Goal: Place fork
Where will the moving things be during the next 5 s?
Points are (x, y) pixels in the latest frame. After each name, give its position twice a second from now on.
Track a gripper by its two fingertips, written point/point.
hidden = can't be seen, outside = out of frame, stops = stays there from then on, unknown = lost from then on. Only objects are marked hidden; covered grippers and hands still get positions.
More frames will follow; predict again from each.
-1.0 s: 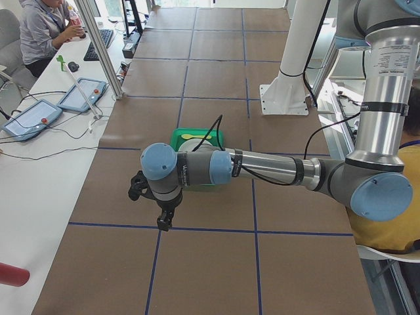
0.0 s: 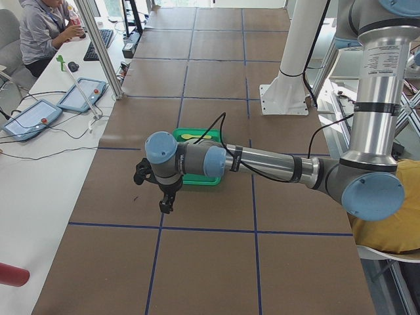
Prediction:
pale green plastic fork: hidden hidden (196, 158) (196, 158) (196, 158) (196, 158) (196, 158) (188, 158) (185, 162) (186, 168) (187, 175)
robot gripper: (164, 213)/(169, 211) (174, 187)/(178, 185) (183, 161)/(187, 160) (185, 162)/(190, 162) (187, 163)/(192, 163) (189, 162)/(194, 162) (192, 160)/(194, 158) (185, 160)/(186, 157) (182, 164)/(184, 161) (182, 169)/(183, 167) (181, 175)/(183, 172)

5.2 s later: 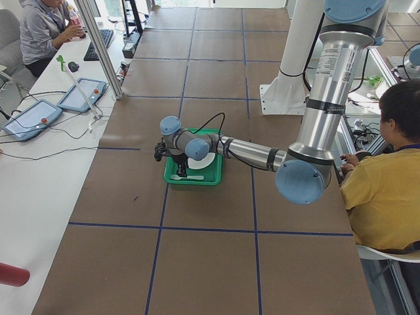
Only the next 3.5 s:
robot gripper: (181, 177)/(183, 175) (168, 194)/(171, 192) (159, 209)/(163, 207) (160, 219)/(165, 217) (162, 228)/(166, 226) (162, 236)/(167, 233) stops

